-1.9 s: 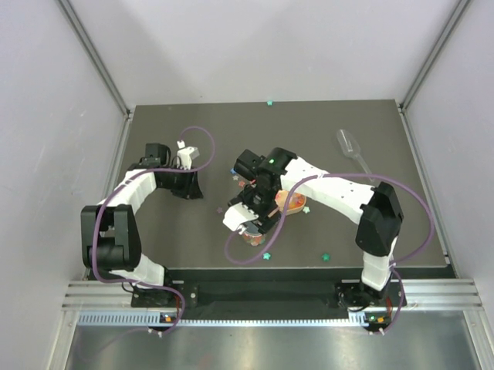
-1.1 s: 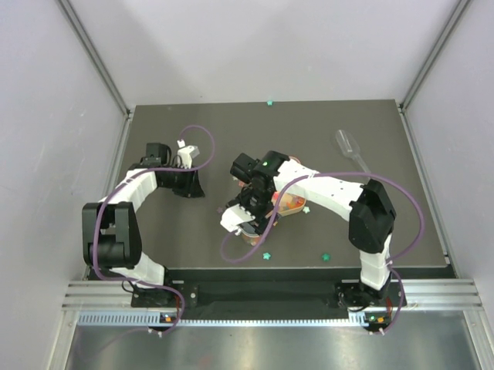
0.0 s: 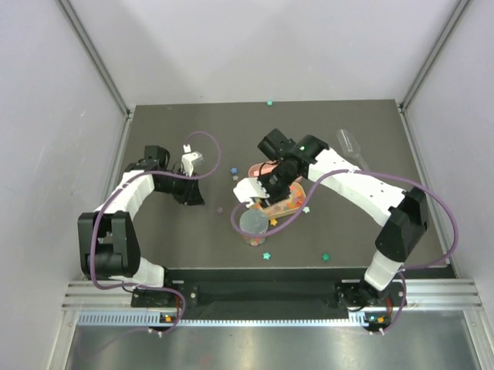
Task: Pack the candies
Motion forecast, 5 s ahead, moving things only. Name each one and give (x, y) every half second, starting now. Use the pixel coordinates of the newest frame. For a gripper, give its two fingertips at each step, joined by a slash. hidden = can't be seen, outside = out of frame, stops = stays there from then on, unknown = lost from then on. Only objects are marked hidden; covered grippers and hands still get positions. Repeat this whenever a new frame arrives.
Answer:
clear candy jar with metal lid: (254, 227) (254, 227) (254, 227) (254, 227) (254, 227) (254, 227) (254, 227) (255, 228) (260, 226) (270, 221) (277, 217)
orange candy tray: (278, 203) (278, 203) (278, 203) (278, 203) (276, 203) (276, 203) (276, 203) (277, 203) (279, 201) (282, 197) (287, 195)
robot's left gripper: (203, 201)/(205, 203) (202, 204)/(204, 206) (203, 204)/(205, 205) (201, 196)/(204, 202) (210, 224)/(209, 235) (231, 228)/(226, 247) (240, 216)/(238, 235) (247, 223)/(244, 246) (251, 221)/(249, 243) (261, 218)/(261, 239) (269, 213)/(275, 234)
robot's right gripper: (267, 205)/(262, 196) (249, 222)/(249, 221) (251, 227)/(250, 226) (258, 208)/(252, 199) (293, 215)/(290, 205) (293, 219)/(291, 204) (290, 214)/(288, 198) (291, 213)/(289, 197) (294, 211)/(292, 194) (306, 209)/(305, 192) (314, 206)/(314, 188)

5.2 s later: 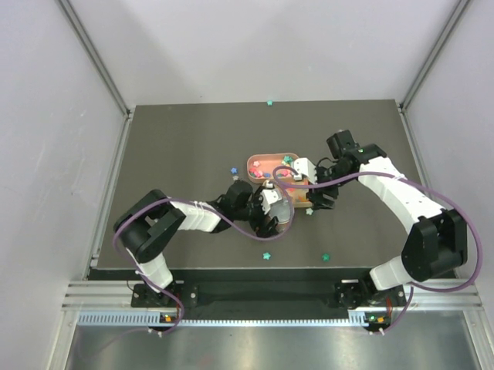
clear candy jar with metal lid: (281, 215) (284, 219) (288, 222) (291, 223) (292, 223) (291, 224) stops
robot's left gripper: (270, 212)/(278, 232) (272, 218)/(279, 239) (279, 219)/(285, 241) (282, 222)/(286, 239) stops
robot's right gripper: (313, 208)/(312, 189) (314, 224)/(309, 199) (309, 220)/(300, 194) (309, 218)/(297, 193) (306, 220)/(287, 198) (304, 225)/(284, 206) (303, 227)/(287, 211) (302, 234)/(290, 214) (297, 235)/(291, 215) (296, 235)/(294, 218) (299, 240)/(294, 218)

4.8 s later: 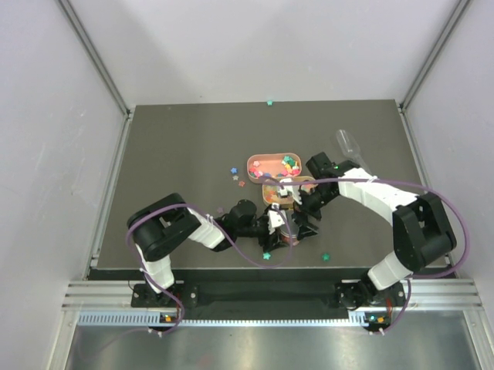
clear candy jar with metal lid: (290, 227) (293, 227) (295, 223) (296, 220) (299, 217) (302, 214) (302, 212) (301, 211) (300, 209) (299, 207) (298, 202)
orange candy tray: (289, 191) (289, 191) (289, 191) (289, 191) (289, 189) (288, 186) (288, 185) (287, 185) (287, 184) (286, 183) (285, 180)
robot's left gripper: (282, 224)/(287, 243) (284, 223)/(289, 242) (286, 223)/(290, 241) (284, 218)/(290, 236) (287, 215)/(293, 233) (289, 213)/(295, 231) (290, 212)/(296, 230) (289, 211)/(296, 228) (289, 209)/(296, 226) (289, 208)/(296, 225) (285, 204)/(293, 218)
robot's right gripper: (297, 239)/(294, 217) (303, 240)/(296, 217) (315, 238)/(302, 216) (319, 222)/(306, 201) (315, 210)/(298, 189) (316, 220)/(297, 199) (312, 219)/(294, 198) (309, 216)/(294, 198) (306, 217)/(297, 197) (303, 215)/(300, 196) (300, 206)/(304, 189)

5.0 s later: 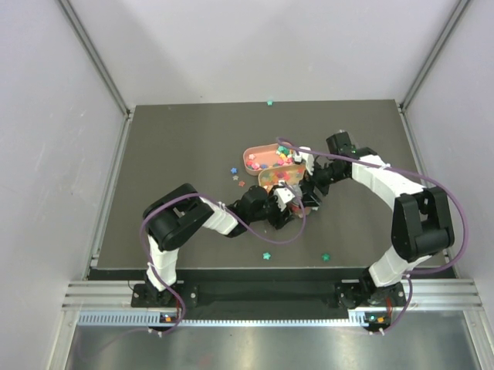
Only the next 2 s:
robot's left gripper: (285, 204)/(292, 217) (281, 198)/(293, 217) (274, 208)/(284, 229) (259, 200)/(269, 221) (212, 145)/(232, 160)
robot's right gripper: (300, 206)/(304, 189) (300, 205)/(304, 188) (308, 224)/(309, 204) (318, 194)/(321, 172) (343, 174)/(356, 157)

